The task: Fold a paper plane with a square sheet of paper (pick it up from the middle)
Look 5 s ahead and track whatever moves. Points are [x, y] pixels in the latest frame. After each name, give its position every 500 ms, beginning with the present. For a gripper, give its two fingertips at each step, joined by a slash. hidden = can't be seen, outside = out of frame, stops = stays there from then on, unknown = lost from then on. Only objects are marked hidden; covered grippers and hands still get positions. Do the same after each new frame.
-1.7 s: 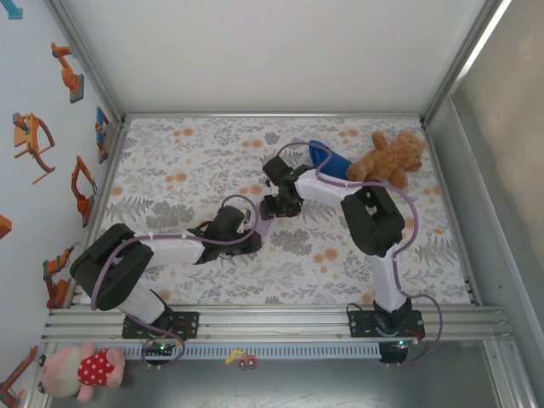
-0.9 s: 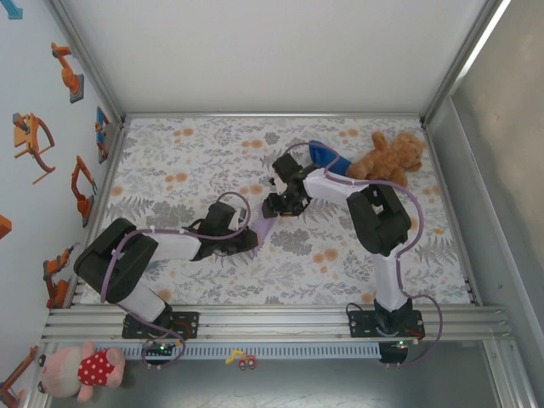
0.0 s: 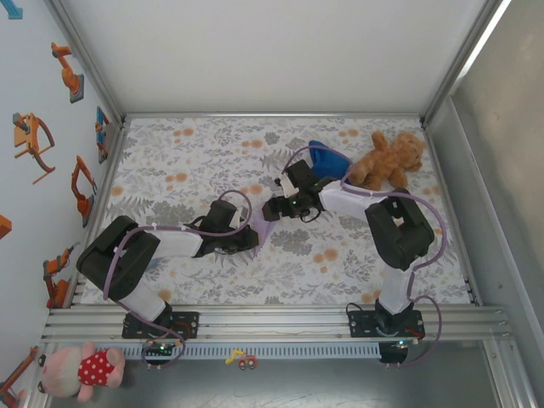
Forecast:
robot's right gripper: [266, 216]/[285, 213] [264, 218]/[285, 213] [266, 221]/[284, 216] [269, 221]/[285, 216] [272, 220]/[285, 216] [274, 219]/[285, 217] [271, 218]/[285, 216] [270, 224]/[287, 220] [275, 224]/[288, 220] stops

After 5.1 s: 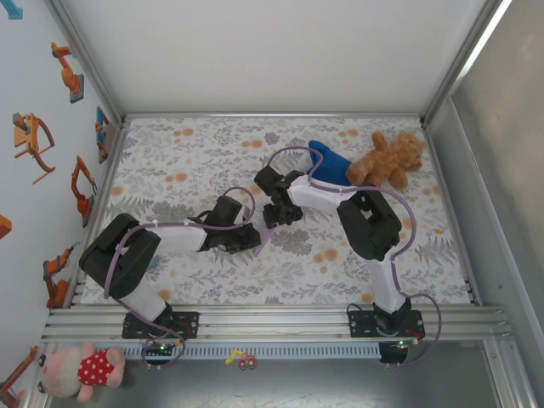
robot's left gripper: [258, 243]/[261, 243] [253, 235]/[256, 234] [265, 240]/[266, 240] [265, 243]/[265, 243] [265, 246]/[265, 246] [253, 262]/[253, 262] [260, 239]/[261, 239] [262, 241]/[263, 241] stops
robot's right gripper: [275, 226]/[290, 222] [275, 226]/[290, 222] [275, 226]/[290, 222] [276, 226]/[290, 222] [276, 226]/[290, 222] [276, 226]/[290, 222] [276, 226]/[289, 222] [276, 226]/[289, 222] [276, 221]/[290, 218] [282, 206]/[293, 205] [268, 224]/[271, 224]

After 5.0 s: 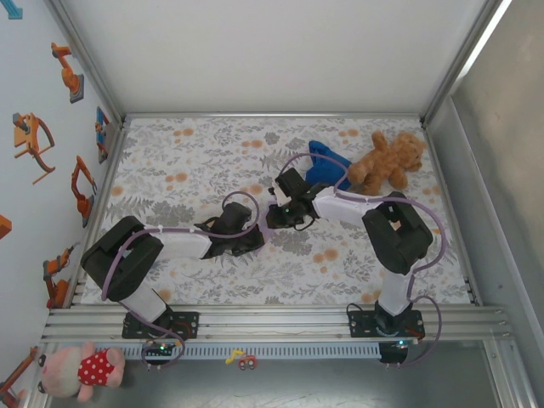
robot's left gripper: [263, 242]/[263, 242] [263, 243]/[263, 243] [261, 244]/[262, 244] [268, 234]/[268, 234] [266, 237]/[266, 237] [266, 238]/[267, 237] [266, 238]/[266, 238] [237, 215]/[253, 208] [201, 232]/[226, 223] [197, 237]/[223, 228] [197, 238]/[224, 229]
robot's right gripper: [268, 224]/[271, 224] [270, 223]/[271, 223] [273, 223]/[273, 223] [273, 223]/[273, 223] [274, 221]/[275, 221] [288, 206]/[288, 206] [298, 195]/[299, 195] [290, 196]/[300, 197] [267, 216]/[286, 219] [265, 220]/[282, 224] [274, 228]/[284, 232]

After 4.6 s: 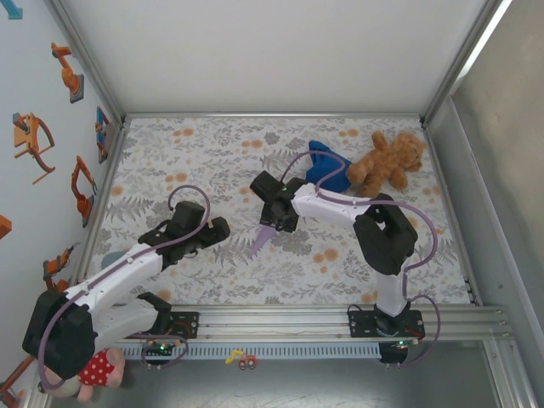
purple paper plane: [274, 224] [266, 215] [259, 207] [242, 203] [245, 219] [252, 218] [253, 218] [253, 218] [253, 218] [252, 216] [250, 203]
robot's left gripper: [197, 237]/[223, 228] [198, 238]/[224, 229] [196, 237]/[222, 228] [187, 235]/[213, 223] [209, 237]/[229, 229] [240, 225]/[253, 222] [247, 224]/[257, 222] [248, 229]/[256, 228] [250, 229]/[255, 229] [250, 229]/[252, 229] [244, 202]/[245, 202]
robot's right gripper: [268, 222]/[282, 226] [275, 228]/[283, 232] [281, 222]/[281, 222] [248, 199]/[248, 199] [257, 215]/[257, 215] [262, 214]/[262, 214] [262, 215]/[262, 215] [262, 215]/[262, 215] [262, 215]/[262, 215] [265, 217]/[267, 218] [288, 194]/[296, 195]

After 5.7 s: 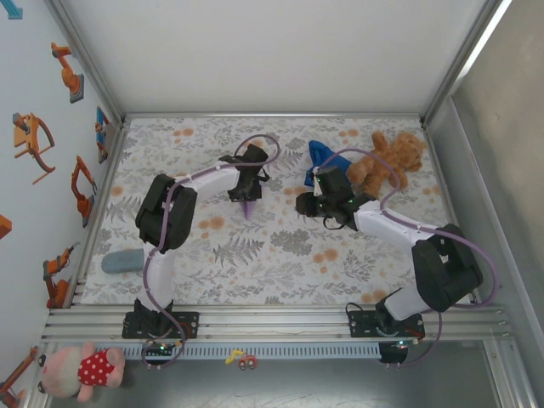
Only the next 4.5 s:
robot's left gripper: [245, 197]/[250, 196] [244, 197]/[254, 197] [244, 196]/[255, 196] [240, 179]/[255, 178] [184, 185]/[215, 177] [131, 214]/[160, 200] [137, 206]/[167, 199] [149, 196]/[178, 193] [153, 193]/[180, 191] [153, 192]/[181, 190]
robot's right gripper: [299, 203]/[307, 203] [299, 204]/[307, 204] [301, 203]/[309, 203] [312, 198]/[321, 198] [353, 177]/[379, 182] [392, 192]/[420, 204] [382, 201]/[409, 209] [374, 190]/[401, 195] stops

